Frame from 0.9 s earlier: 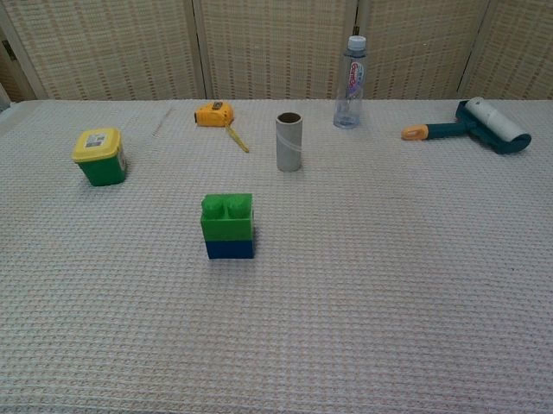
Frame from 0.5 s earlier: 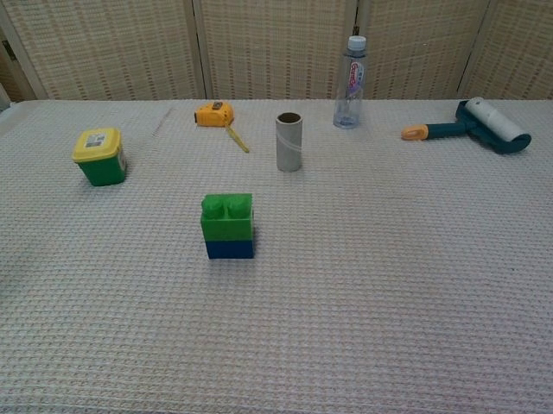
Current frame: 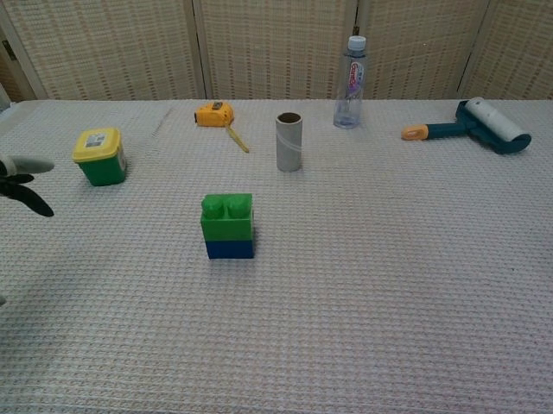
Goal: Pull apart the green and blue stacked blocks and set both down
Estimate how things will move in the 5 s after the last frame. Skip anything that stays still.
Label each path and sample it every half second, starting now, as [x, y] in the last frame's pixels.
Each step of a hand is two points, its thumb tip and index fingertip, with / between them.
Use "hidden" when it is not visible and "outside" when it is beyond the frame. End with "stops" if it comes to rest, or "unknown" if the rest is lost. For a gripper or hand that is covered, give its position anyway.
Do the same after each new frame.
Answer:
green toy block: [227, 217] [227, 217] [227, 217] [227, 217] [227, 217] [227, 217] [225, 213] [220, 196] [217, 166] [214, 142] [218, 137]
blue toy block: [230, 237] [230, 237] [230, 237] [230, 237] [230, 237] [229, 237] [227, 234] [226, 219] [230, 192] [231, 169] [235, 164]
left robot hand: [4, 300]/[54, 166] [168, 248]/[188, 143] [208, 235]/[213, 148] [211, 235]/[216, 154] [223, 235]/[226, 153] [230, 235]/[229, 154] [226, 231]/[224, 168] [222, 214]/[220, 172] [218, 185]/[214, 142] [216, 162]/[209, 118] [220, 156]/[213, 111]
right robot hand: outside outside outside outside outside outside outside outside [476, 256]/[434, 196] [356, 221]/[329, 172] [292, 193]/[276, 147]

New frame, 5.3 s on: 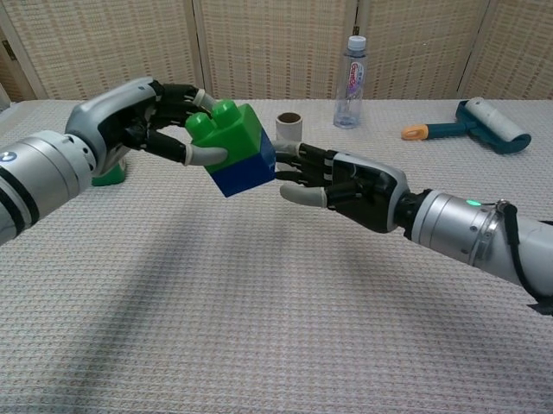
green toy block: [225, 135] [228, 138] [231, 138] [234, 135] [228, 124] [196, 172] [199, 226] [211, 232] stops
blue toy block: [241, 163] [243, 166] [246, 167] [253, 179] [261, 183] [296, 200] [337, 224] [341, 234] stops
left robot hand: [227, 154]/[220, 110] [230, 158]/[225, 112] [232, 157]/[226, 113] [234, 154]/[230, 110] [229, 142]/[223, 101] [193, 190]/[197, 148] [193, 242]/[206, 201] [204, 238]/[216, 187] [195, 219]/[214, 155] [79, 206]/[114, 129] outside
right robot hand: [280, 190]/[270, 146] [259, 192]/[265, 147] [260, 183]/[267, 142] [268, 197]/[272, 156] [276, 202]/[279, 161] [313, 217]/[303, 168] [354, 238]/[334, 191] [369, 248]/[342, 196] [395, 211]/[349, 146] [512, 203]/[466, 125] [550, 224]/[523, 143]

